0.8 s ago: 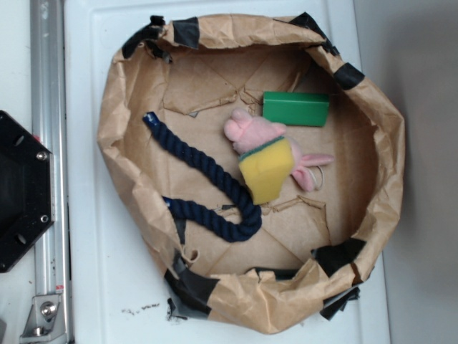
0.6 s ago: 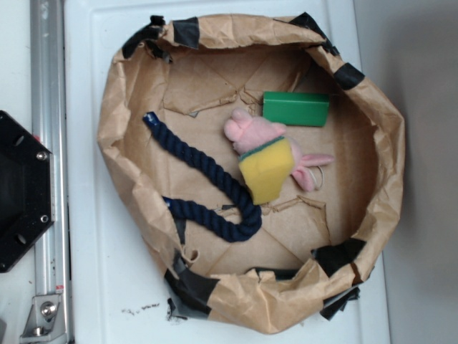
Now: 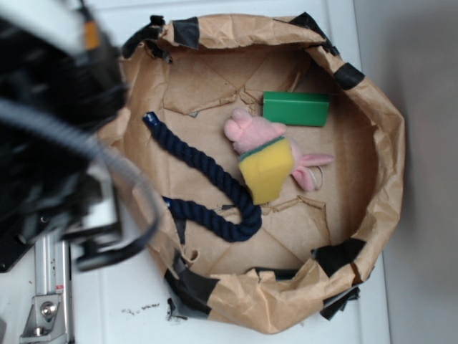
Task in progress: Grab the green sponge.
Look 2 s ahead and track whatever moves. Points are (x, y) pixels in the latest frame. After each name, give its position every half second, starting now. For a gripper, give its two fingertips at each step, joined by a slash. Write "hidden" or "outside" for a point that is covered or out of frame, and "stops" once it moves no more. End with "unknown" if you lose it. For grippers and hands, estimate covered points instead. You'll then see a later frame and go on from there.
black robot gripper: (47, 188)/(100, 172) (171, 142)/(214, 129) (209, 166)/(249, 156) (241, 173)/(281, 163) (256, 174)/(288, 166)

